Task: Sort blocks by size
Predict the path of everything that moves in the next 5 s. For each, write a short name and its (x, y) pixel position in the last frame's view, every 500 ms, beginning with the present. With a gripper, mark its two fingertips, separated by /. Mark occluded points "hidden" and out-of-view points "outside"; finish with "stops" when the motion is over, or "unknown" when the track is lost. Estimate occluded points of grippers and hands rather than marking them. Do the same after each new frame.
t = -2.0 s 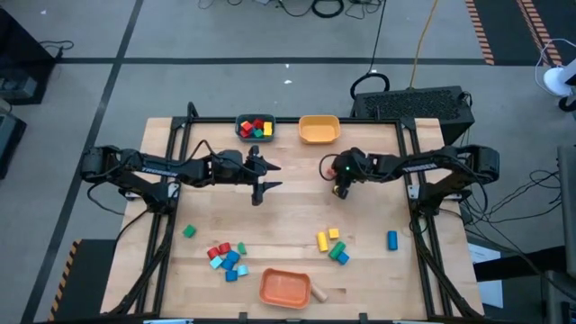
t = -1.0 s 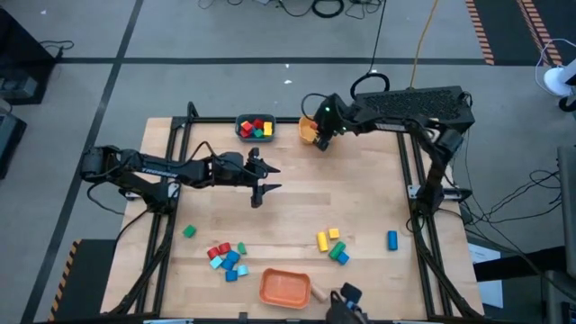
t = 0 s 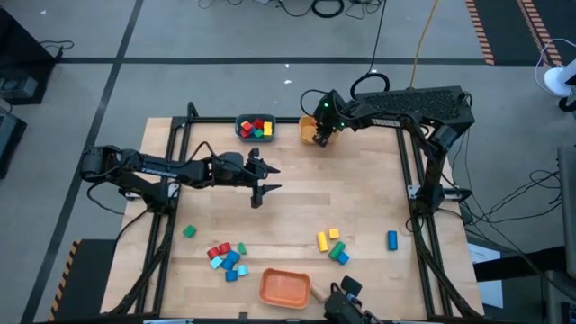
salmon-orange tray: (285, 288) (285, 288) (285, 288) (285, 289) (285, 289) (276, 278) (276, 264) (277, 257) stops
robot's left gripper: (281, 172)/(282, 185) (281, 176)/(282, 189) (277, 205)/(275, 219) (283, 242)/(278, 255) (289, 264)/(283, 278) (290, 255)/(286, 268) (291, 239)/(288, 251) (293, 229)/(290, 241) (259, 226)/(260, 239) (293, 213)/(289, 226) (311, 208)/(305, 220)
robot's right gripper: (317, 129)/(320, 125) (317, 130)/(321, 125) (314, 127)/(320, 119) (319, 132)/(325, 122) (324, 145)/(329, 134) (322, 149)/(328, 138) (322, 149)/(328, 138) (331, 156)/(336, 145) (338, 179)/(342, 167) (372, 218)/(374, 206) (382, 227)/(386, 216)

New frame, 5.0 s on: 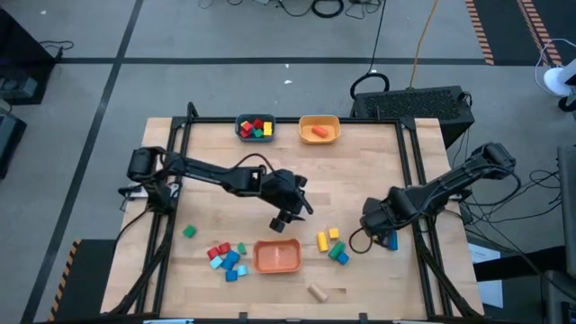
blue cylinder block: (392, 240) (392, 240) hidden hidden (352, 201) (341, 200) (328, 199) (323, 199) (322, 198) (320, 175) (318, 147)
robot's left gripper: (311, 208)/(305, 220) (305, 207)/(300, 218) (306, 205)/(302, 217) (307, 203)/(303, 215) (317, 199)/(315, 211) (328, 194)/(325, 208) (331, 191)/(327, 211) (332, 195)/(329, 207) (332, 198)/(329, 208) (322, 154)/(323, 163) (315, 123)/(318, 129)
robot's right gripper: (382, 227)/(386, 216) (392, 237)/(399, 231) (387, 245)/(396, 240) (376, 238)/(381, 235) (349, 206)/(354, 201) (337, 201)/(342, 195) (319, 201)/(323, 194) (317, 202)/(321, 195) (317, 203)/(320, 195) (342, 177)/(358, 161) (346, 177)/(361, 162)

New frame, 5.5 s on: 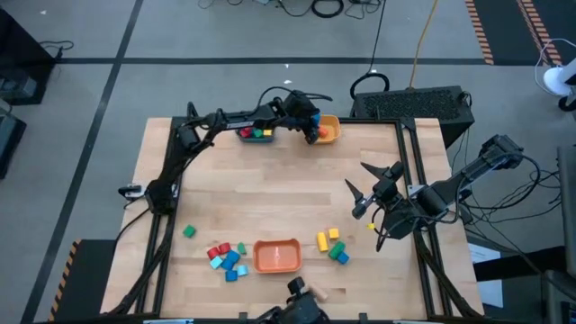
blue cylinder block: (315, 118) (316, 120) (312, 130) (311, 134) (315, 133) stops
yellow cylinder block: (322, 241) (322, 241) (322, 241) (322, 241) (322, 241) (322, 237) (321, 226) (321, 215) (320, 206) (316, 204) (314, 205)
robot's left gripper: (315, 122)/(319, 127) (314, 119)/(318, 125) (307, 122)/(314, 133) (304, 158)/(305, 172) (302, 182)/(302, 196) (302, 182)/(302, 197) (303, 182)/(302, 196) (311, 189)/(308, 204) (315, 193)/(311, 208) stops
robot's right gripper: (347, 179)/(361, 164) (345, 182)/(359, 167) (343, 190)/(355, 173) (336, 225)/(341, 207) (321, 242)/(328, 227) (322, 244)/(330, 230) (326, 236)/(331, 226) (322, 217)/(325, 212) (315, 207)/(318, 201) stops

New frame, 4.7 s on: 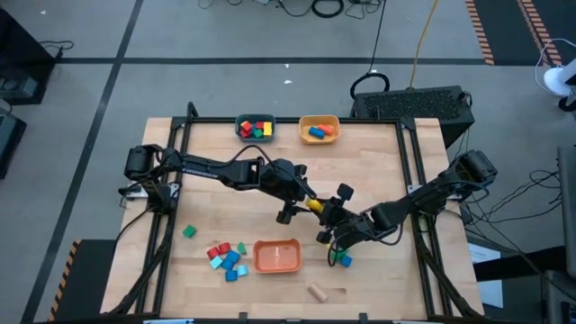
yellow cylinder block: (315, 205) (314, 204) (313, 171) (311, 138) (310, 125) (310, 127) (310, 129) (310, 133) stops
robot's left gripper: (316, 196)/(311, 211) (315, 198)/(312, 206) (308, 157)/(309, 165) (304, 123)/(306, 129) (305, 122)/(308, 128) (305, 122)/(308, 128) (306, 124)/(309, 130) (304, 121)/(309, 132) (297, 129)/(300, 144) (280, 162)/(282, 179) (279, 198)/(280, 214)
robot's right gripper: (311, 206)/(314, 200) (311, 206)/(314, 200) (320, 211)/(329, 198) (325, 210)/(334, 198) (327, 211)/(335, 198) (326, 212)/(335, 199) (327, 212)/(335, 200) (327, 212)/(335, 200) (315, 221)/(321, 207) (314, 241)/(316, 225) (334, 260)/(331, 243)

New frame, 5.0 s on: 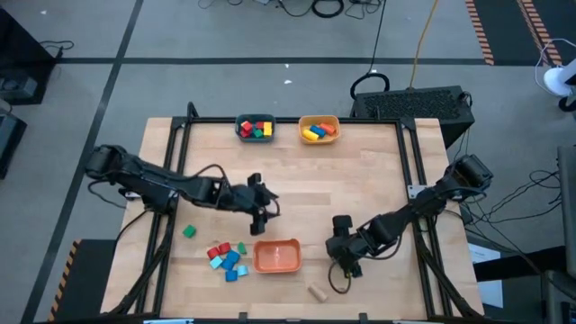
green cylinder block: hidden hidden hidden hidden (320, 217) (311, 212) (308, 208) (308, 203) (306, 197) (304, 194) (304, 182)
robot's left gripper: (279, 198)/(280, 214) (286, 207)/(287, 224) (289, 208)/(290, 225) (293, 208)/(293, 226) (293, 201)/(295, 218) (295, 190)/(299, 206) (299, 191)/(303, 207) (300, 190)/(305, 206) (301, 189)/(306, 204) (303, 183)/(308, 197) (307, 189)/(309, 196)
robot's right gripper: (334, 260)/(331, 243) (339, 260)/(336, 244) (339, 257)/(337, 246) (328, 240)/(329, 233) (319, 217)/(321, 211) (310, 212)/(311, 206) (307, 208)/(309, 202) (306, 202)/(308, 196) (304, 195)/(306, 189) stops

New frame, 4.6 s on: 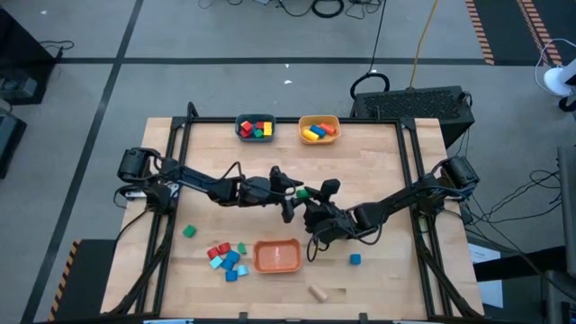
green cylinder block: (303, 193) (304, 179) (306, 162) (310, 130) (311, 125) (312, 128) hidden (310, 137) stops
robot's left gripper: (304, 184)/(309, 198) (307, 189)/(309, 196) (303, 158)/(307, 164) (308, 129)/(312, 133) (310, 124)/(314, 129) (310, 126)/(317, 133) (312, 126)/(319, 136) (306, 129)/(310, 143) (281, 160)/(286, 175) (272, 205)/(274, 221) (265, 228)/(267, 246)
robot's right gripper: (302, 194)/(304, 189) (302, 194)/(305, 188) (318, 184)/(330, 171) (322, 184)/(334, 170) (326, 185)/(339, 171) (325, 186)/(337, 173) (323, 197)/(333, 182) (318, 212)/(326, 196) (310, 245)/(314, 228) (314, 268)/(318, 252) (308, 292)/(312, 274)

